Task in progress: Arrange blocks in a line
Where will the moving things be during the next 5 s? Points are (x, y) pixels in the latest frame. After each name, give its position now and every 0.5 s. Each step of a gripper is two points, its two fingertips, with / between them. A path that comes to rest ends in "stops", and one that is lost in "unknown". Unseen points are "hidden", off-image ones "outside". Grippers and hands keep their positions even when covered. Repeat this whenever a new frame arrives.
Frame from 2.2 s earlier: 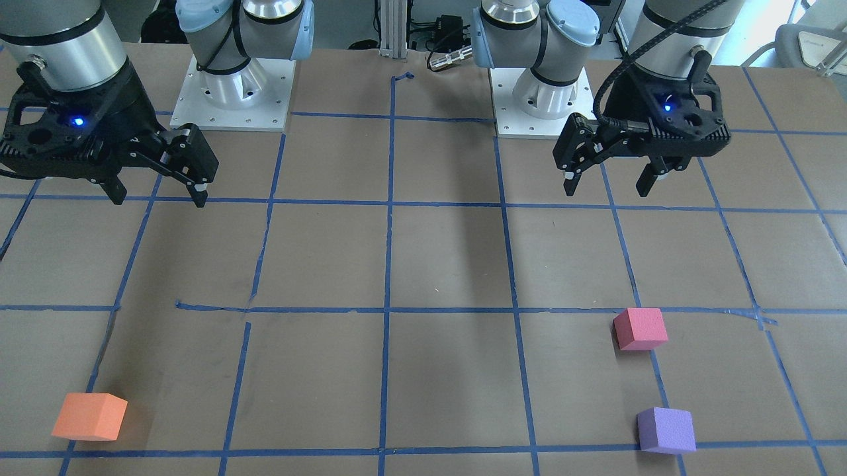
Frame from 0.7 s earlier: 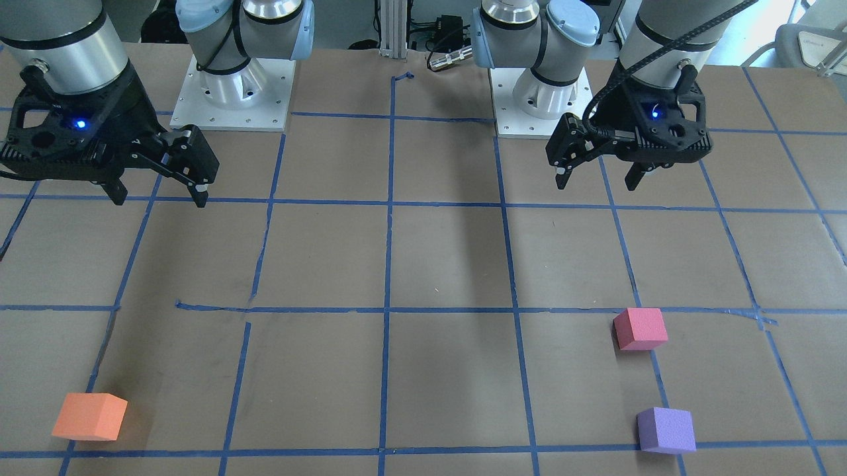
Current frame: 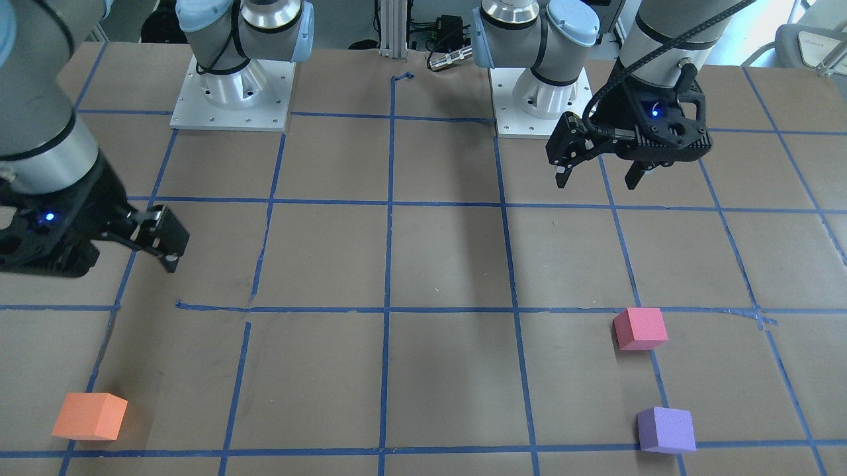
orange block: (90, 416) (90, 416) (90, 416) (91, 416) (108, 417) (217, 419) (326, 422) (395, 423) (405, 422) stops
robot's left gripper: (624, 187)/(561, 186) (623, 187)/(560, 186) (624, 187)/(561, 186) (623, 188)/(560, 187) (624, 187)/(561, 187) (626, 187)/(562, 187) (635, 188)/(571, 188) (641, 189)/(576, 188) (638, 189)/(574, 188) (637, 190)/(574, 189) (644, 193)/(579, 190)
robot's right gripper: (175, 263)/(101, 258) (115, 389)/(45, 383) (95, 425)/(30, 425) (109, 424)/(49, 426) (109, 422)/(67, 424) (176, 425)/(138, 429) (354, 408)/(319, 410) (424, 412)/(390, 414) (429, 415)/(394, 414) (438, 414)/(383, 414) (427, 402)/(366, 407)

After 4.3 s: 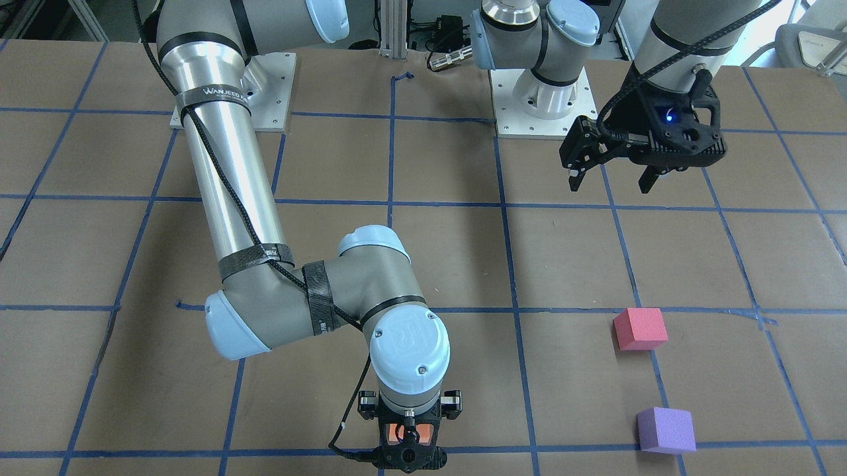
orange block: (410, 422) (410, 421) (410, 419) (410, 419) (410, 419) (410, 419) (410, 419) (410, 419) (412, 419) (466, 421) (520, 424)
robot's left gripper: (638, 190)/(574, 188) (639, 191)/(575, 188) (648, 201)/(582, 197) (641, 275)/(573, 269) (571, 353)/(505, 349) (494, 404)/(431, 402) (456, 418)/(398, 419) (439, 417)/(385, 424) (431, 424)/(377, 429) (422, 433)/(389, 435) (468, 434)/(436, 436)
robot's right gripper: (432, 416)/(390, 415) (436, 412)/(380, 413) (401, 372)/(333, 377) (288, 246)/(212, 248) (250, 173)/(172, 174) (246, 165)/(167, 166) (235, 162)/(158, 161) (237, 152)/(162, 151) (239, 154)/(165, 154) (235, 162)/(160, 161) (236, 162)/(160, 161)

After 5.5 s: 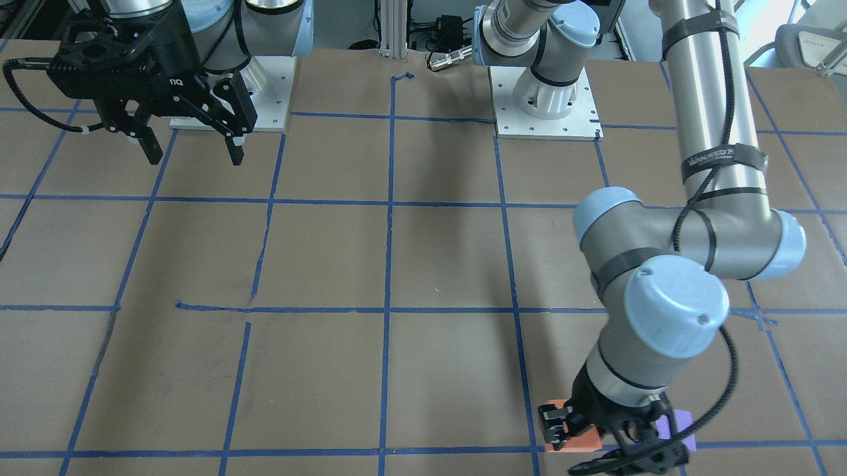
orange block: (573, 426) (627, 406) (677, 387) (675, 380) (666, 375) (658, 372) (655, 372) stops
robot's left gripper: (583, 438)/(551, 444) (667, 423)/(638, 430) (695, 397)/(669, 403) (692, 391)/(666, 395) (685, 390)/(659, 393) (673, 383)/(648, 386) (670, 383)/(645, 386) (668, 384)/(643, 386) (665, 384)/(639, 387) (674, 381)/(634, 385) (681, 367)/(633, 372)

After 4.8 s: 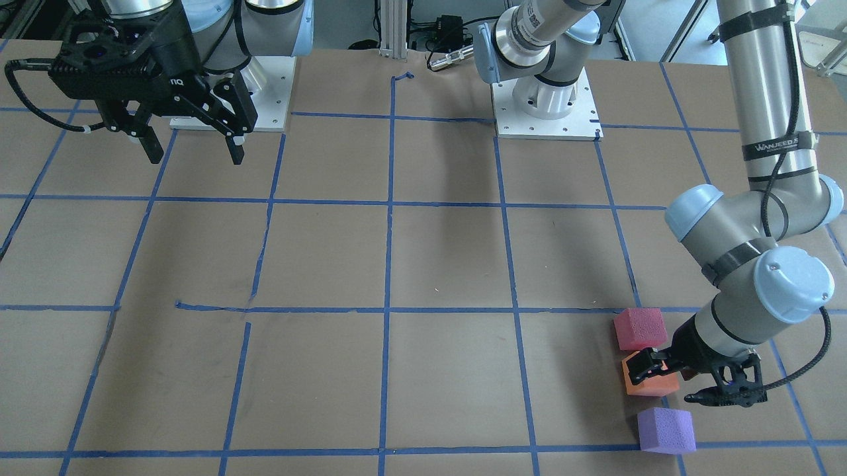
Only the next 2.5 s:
robot's left gripper: (680, 375)/(633, 380) (686, 343)/(634, 347) (638, 277)/(574, 278) (607, 183)/(540, 184) (607, 154)/(540, 154) (607, 151)/(540, 151)

